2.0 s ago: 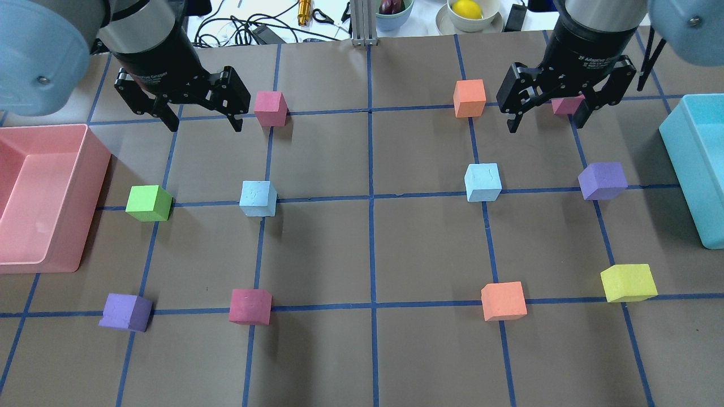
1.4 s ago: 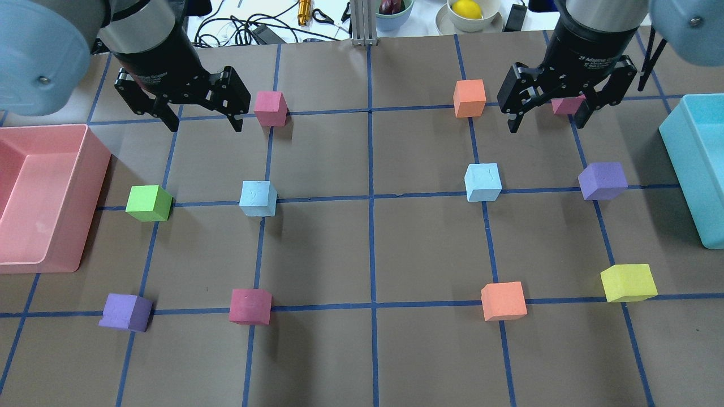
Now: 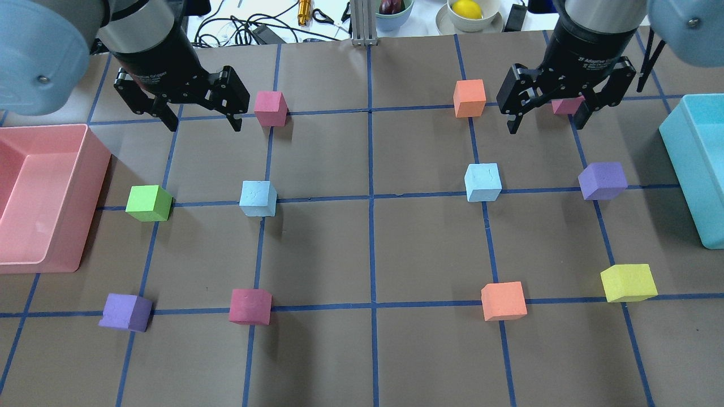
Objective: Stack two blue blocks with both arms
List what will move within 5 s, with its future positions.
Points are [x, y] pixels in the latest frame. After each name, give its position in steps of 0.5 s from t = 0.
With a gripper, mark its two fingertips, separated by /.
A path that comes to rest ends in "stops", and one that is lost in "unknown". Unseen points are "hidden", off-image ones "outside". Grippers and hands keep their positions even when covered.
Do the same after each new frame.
light blue block: [483, 182] [483, 182] [483, 182] [483, 182] [483, 182] [483, 182] [483, 182] [483, 182] [483, 175] [438, 177] [394, 179]
robot's left gripper: [180, 127]/[237, 127] [180, 127]/[237, 127] [179, 127]/[237, 127] [180, 127]/[238, 126] [180, 129]/[237, 128] [202, 147]/[253, 147] [223, 170]/[268, 170] [236, 187]/[277, 188] [243, 201]/[281, 202] [246, 206]/[282, 207] [253, 207]/[276, 208]
robot's right gripper: [513, 129]/[574, 125] [513, 129]/[573, 126] [513, 129]/[573, 125] [505, 121]/[562, 117] [480, 133]/[526, 130] [472, 161]/[514, 159] [468, 171]/[508, 171] [466, 173]/[504, 173] [470, 169]/[493, 168] [423, 156]/[447, 158] [386, 170]/[407, 172]

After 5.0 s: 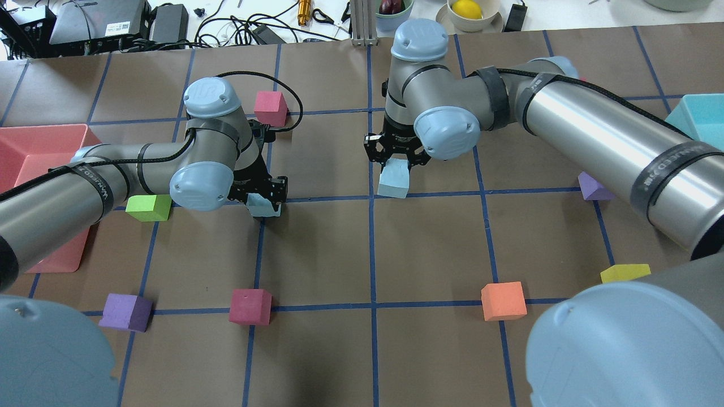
light blue block: [264, 200] [258, 187] [249, 164] [263, 154] [304, 162] [345, 170] [367, 178] stops
light blue block: [394, 179] [376, 190] stops
robot's left gripper: [253, 207]/[276, 208] [247, 196]/[271, 196] [238, 167]/[264, 167] [242, 159]/[270, 158] [284, 169]/[312, 166] [332, 174]/[358, 171] [358, 185]/[382, 184] [360, 189]/[383, 189] [356, 190]/[387, 190] [344, 179]/[389, 177] [289, 156]/[344, 150]
robot's right gripper: [386, 170]/[407, 172] [366, 184]/[386, 184] [364, 188]/[384, 186] [356, 184]/[394, 181] [383, 152]/[424, 152] [459, 125]/[506, 128] [497, 119]/[553, 121] [499, 120]/[557, 122] [500, 119]/[558, 121] stops

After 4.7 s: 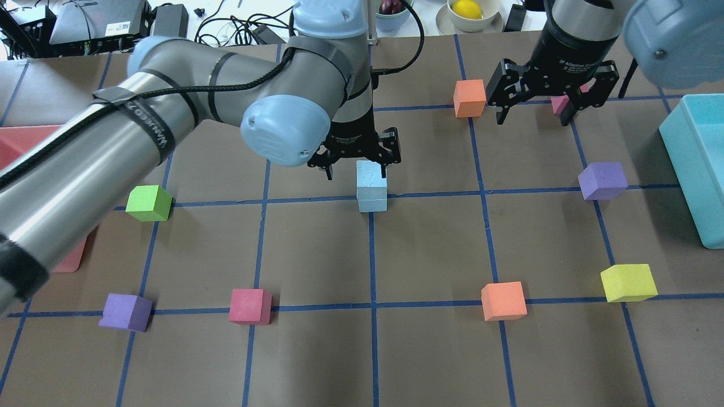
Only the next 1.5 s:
robot's left gripper: [331, 175]/[380, 173] [252, 138]/[310, 130] [211, 124]/[271, 117] [202, 123]/[260, 120]

